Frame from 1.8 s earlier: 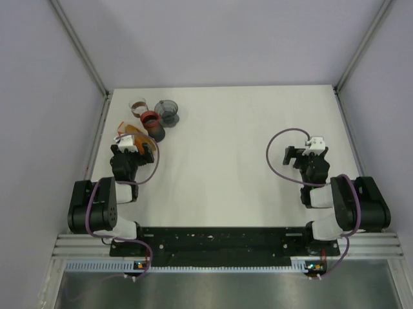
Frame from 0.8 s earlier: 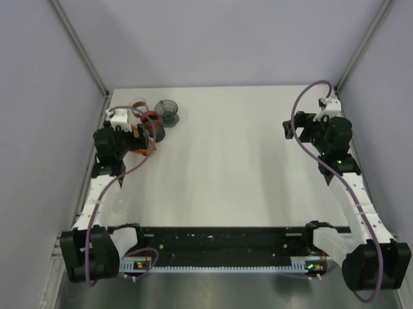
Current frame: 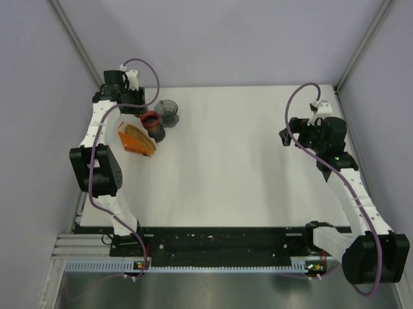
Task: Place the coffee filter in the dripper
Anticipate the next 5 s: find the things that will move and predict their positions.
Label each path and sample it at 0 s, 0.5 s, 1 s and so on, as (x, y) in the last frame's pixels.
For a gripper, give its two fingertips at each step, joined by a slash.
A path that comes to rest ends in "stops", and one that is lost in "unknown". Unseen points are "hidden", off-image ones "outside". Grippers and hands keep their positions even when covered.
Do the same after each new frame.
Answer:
glass carafe with red rim: (153, 126) (154, 126) (170, 137) (194, 148) (206, 154) stops
smoky transparent coffee dripper: (167, 113) (168, 112) (168, 112) (168, 111) (168, 111) (168, 111) (169, 112) (172, 112) (180, 110) (195, 111) (200, 123)
robot's left gripper: (136, 111)/(146, 111) (141, 116)/(146, 117) (154, 123)/(154, 123) (190, 140)/(190, 140) (195, 141)/(202, 144) (179, 103)/(194, 109) (172, 104)/(185, 110) (176, 111)/(183, 115) (178, 116)/(178, 117) (200, 108)/(200, 109) (203, 132)/(204, 134)
robot's right gripper: (281, 132)/(301, 132) (281, 133)/(301, 132) (281, 133)/(301, 132) (278, 134)/(299, 133) (276, 136)/(297, 134) (276, 136)/(297, 135) (276, 137)/(297, 136) (276, 135)/(297, 134) (275, 135)/(296, 134) (253, 109)/(273, 104) (212, 107)/(226, 103)

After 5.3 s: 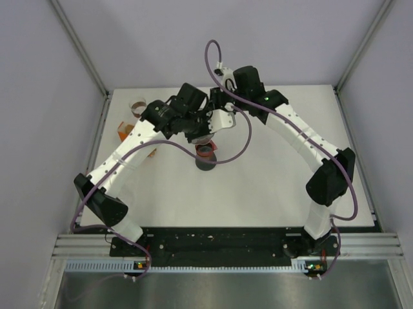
robot's left gripper: (202, 132)/(203, 134) (197, 123)/(204, 142) (149, 108)/(167, 118) (131, 115)/(150, 118) (126, 115)/(146, 118) (129, 123)/(137, 124) (133, 130)/(140, 132) (131, 131)/(137, 133) (132, 135)/(138, 137) (135, 136)/(143, 138) (134, 134)/(141, 136)
robot's right gripper: (203, 118)/(208, 117) (208, 122)/(209, 122) (209, 128)/(210, 128) (208, 130)/(209, 130) (202, 127)/(212, 122) (207, 116)/(219, 110) (211, 122)/(222, 116) (211, 124)/(223, 118) stops

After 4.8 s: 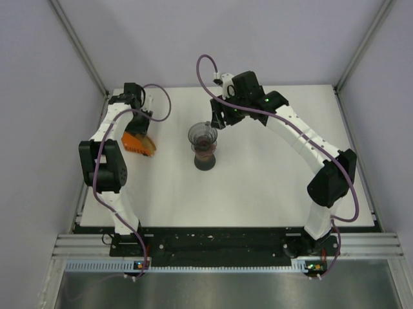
robot's left gripper: (135, 135)/(144, 137) (134, 132)/(140, 134) (133, 135)/(137, 137) (138, 134)/(138, 134) (135, 131)/(140, 133) (132, 134)/(138, 135) (137, 137)/(146, 140) (141, 139)/(147, 144) (152, 141)/(155, 149) (148, 142)/(150, 149) (147, 143)/(148, 148)

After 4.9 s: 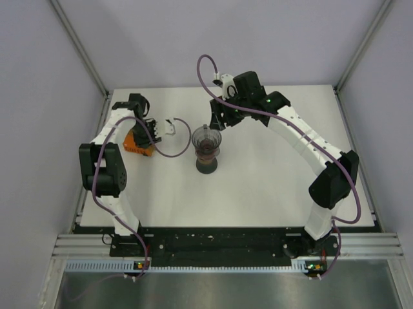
orange coffee filter pack: (139, 142) (139, 142) (138, 140) (137, 140) (137, 140) (138, 140) (138, 131) (138, 132) (139, 142) (142, 145) (143, 145)
brown paper coffee filter: (142, 140) (142, 140) (141, 138) (140, 137) (140, 137) (141, 138) (140, 129) (141, 130) (141, 141) (144, 143) (145, 143)
robot's left gripper: (146, 143)/(147, 149) (148, 141)/(149, 146) (119, 109)/(135, 114) (99, 122)/(117, 114) (110, 134)/(123, 126) (116, 136)/(124, 132) (118, 132)/(118, 132) (120, 132)/(120, 132) (124, 141)/(124, 141) stops
robot's right gripper: (210, 127)/(221, 121) (210, 127)/(221, 121) (211, 126)/(222, 120) (213, 123)/(224, 117) (213, 123)/(225, 117) (213, 123)/(225, 117) (215, 121)/(226, 114) (163, 146)/(167, 137) (140, 159)/(142, 154) (140, 153)/(143, 149) (144, 153)/(144, 153)

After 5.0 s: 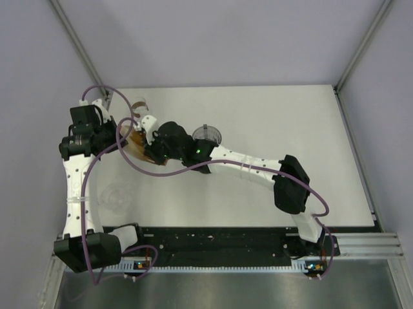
orange coffee filter pack: (143, 145) (140, 142) (143, 145) (151, 152) (144, 159) (142, 161) (148, 160) (150, 158) stops
brown paper coffee filter: (145, 143) (143, 140) (169, 130) (197, 130) (206, 134) (208, 136) (207, 138) (207, 138) (210, 138) (208, 138) (204, 137)
robot's left gripper: (126, 142)/(126, 142) (122, 138)/(122, 138) (125, 143)/(125, 143) (133, 147)/(133, 147) (132, 149)/(139, 148) (133, 150)/(134, 150) (137, 150)/(137, 150) (134, 151)/(141, 150) (131, 149)/(143, 147) (127, 140)/(141, 138) (160, 120)/(175, 120)
robot's right gripper: (144, 153)/(144, 153) (141, 150)/(141, 150) (169, 134)/(170, 133) (199, 133)/(199, 132) (204, 134)/(204, 134) (202, 138)/(202, 137) (202, 139)/(202, 139) (198, 145)/(202, 138) (194, 146)/(202, 132) (198, 139)/(199, 137) (200, 143)/(200, 143)

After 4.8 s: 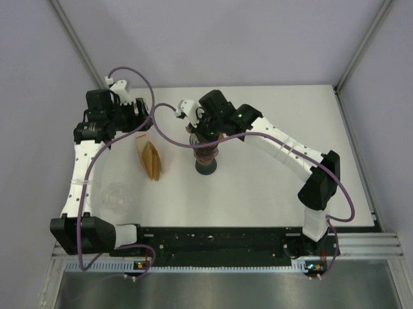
brown paper coffee filter: (205, 136) (202, 139) (201, 140) (201, 140) (201, 140) (203, 141) (203, 140) (200, 142) (201, 143) (199, 142) (197, 141)
robot's left gripper: (138, 122)/(154, 122) (178, 128)/(190, 127) (185, 129)/(195, 129) (186, 130)/(193, 132) (188, 131)/(189, 131) (189, 131)/(190, 132) (189, 131)/(190, 132) (186, 130)/(193, 131) (181, 128)/(189, 126) (182, 136)/(188, 135) (183, 136)/(185, 136)
robot's right gripper: (200, 140)/(200, 140) (200, 147)/(200, 146) (200, 146)/(200, 145) (199, 146)/(199, 146) (195, 151)/(198, 141) (193, 139)/(199, 128) (202, 131)/(202, 131) (201, 145)/(202, 145) (200, 152)/(200, 152) (197, 151)/(198, 151) (195, 144)/(195, 143)

